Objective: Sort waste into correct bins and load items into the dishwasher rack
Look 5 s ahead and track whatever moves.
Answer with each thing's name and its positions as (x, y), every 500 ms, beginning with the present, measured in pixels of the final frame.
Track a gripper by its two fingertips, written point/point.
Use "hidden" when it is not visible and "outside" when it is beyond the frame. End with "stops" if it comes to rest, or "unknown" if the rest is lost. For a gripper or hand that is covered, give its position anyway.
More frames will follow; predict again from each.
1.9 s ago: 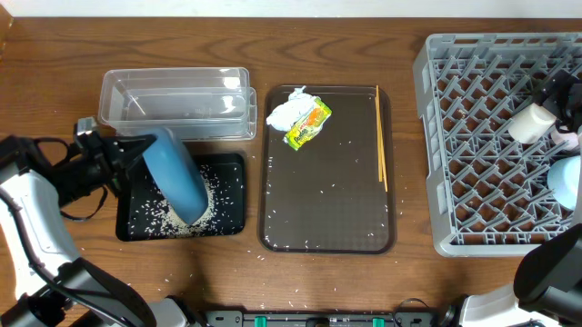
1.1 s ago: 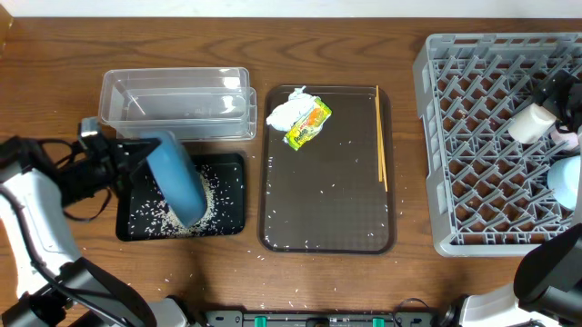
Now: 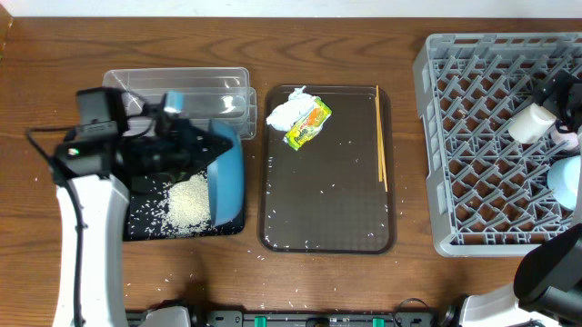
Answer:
blue plate: (226, 173) (267, 173) (309, 174) (342, 177) (341, 188) (341, 200) (340, 207) stops
yellow-green snack wrapper: (307, 124) (307, 124) (307, 124) (307, 124) (307, 124) (307, 124) (307, 124) (307, 124) (307, 124) (306, 125) (308, 109)
robot's left gripper: (230, 144)/(230, 144) (330, 149)/(331, 150) (377, 187)/(378, 188) (370, 205)/(371, 206) (364, 202)/(374, 211) (317, 121)/(345, 133) (275, 106)/(310, 121) (294, 92)/(322, 106) (296, 109)/(320, 121) (291, 105)/(312, 117) (299, 115)/(302, 117)

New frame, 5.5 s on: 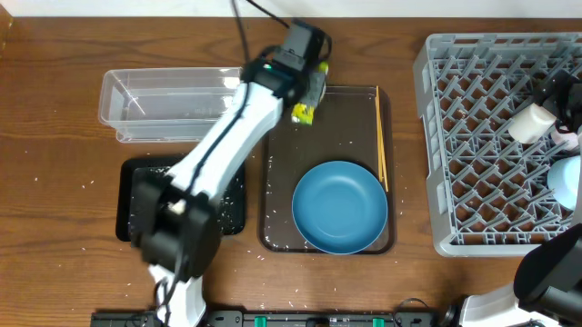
yellow-green snack wrapper: (310, 94) (235, 83) (194, 82) (205, 104) stops
crumpled white napkin: hidden hidden (180, 105) (185, 116) stops
robot's left gripper: (300, 80)/(301, 80) (201, 64)/(202, 63) (167, 95)/(174, 74) (166, 98)/(175, 71) (112, 89)/(122, 54) (44, 167)/(39, 121) (45, 177)/(39, 128) stops

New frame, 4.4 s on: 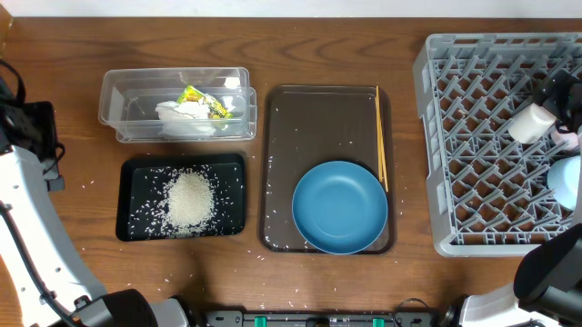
blue plate: (340, 207) (340, 207) (340, 207) (340, 207) (340, 207) (340, 207) (340, 207) (340, 207) (340, 207) (363, 177) (402, 126)
robot's right gripper: (557, 95)/outside (557, 95)/outside (557, 95)/outside (557, 95)/outside (549, 93)/outside (415, 106)/(448, 124) (316, 159)/(357, 147) (278, 222)/(313, 202) (293, 224)/(309, 215) (302, 223)/(302, 223) (315, 165)/(315, 165)

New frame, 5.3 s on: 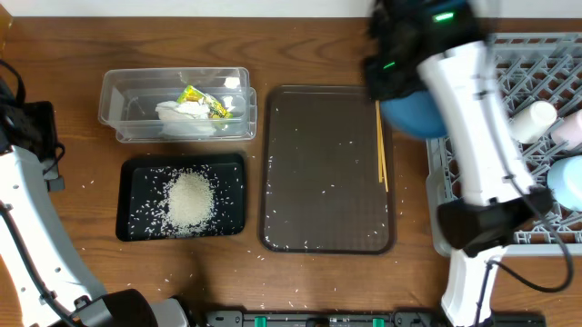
blue plate: (425, 95) (480, 44) (484, 43) (504, 43) (527, 58) (533, 70) stops
robot's right gripper: (382, 90)/(382, 90) (474, 33)/(474, 33) (472, 47)/(472, 47) (492, 68)/(499, 72) (535, 84)/(555, 102) (548, 65)/(577, 83) (551, 92)/outside (440, 70)/(472, 81) (374, 101)/(396, 102) (369, 116)/(386, 117) (372, 122)/(382, 123)

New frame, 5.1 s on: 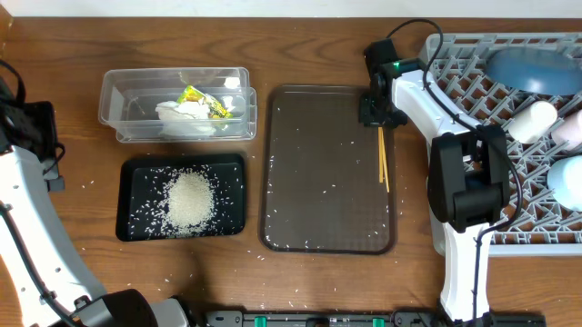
wooden chopstick: (380, 134) (378, 134) (387, 109) (423, 88) (463, 89) (451, 104) hidden hidden hidden hidden hidden
robot's right gripper: (372, 122)/(381, 123) (377, 122)/(379, 122) (378, 120)/(378, 120) (436, 61)/(436, 61) (460, 78)/(460, 78) (445, 96)/(449, 96) (434, 101)/(458, 103) (384, 81)/(405, 80) (366, 108)/(383, 107) (366, 115)/(382, 114) (369, 119)/(383, 118)

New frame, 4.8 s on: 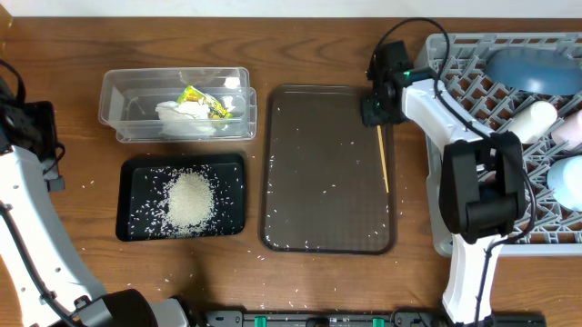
wooden chopstick: (381, 144) (381, 144) (393, 133) (413, 114) (483, 92) (458, 101) (453, 106) (448, 110) (444, 114) stops
robot's right gripper: (367, 117)/(381, 116) (373, 119)/(381, 118) (372, 121)/(372, 121) (422, 77)/(422, 77) (488, 59)/(488, 59) (463, 70)/(468, 71) (449, 76)/(474, 80) (465, 94)/(491, 100) (441, 145)/(490, 153) (432, 185)/(481, 194) (432, 176)/(482, 183)

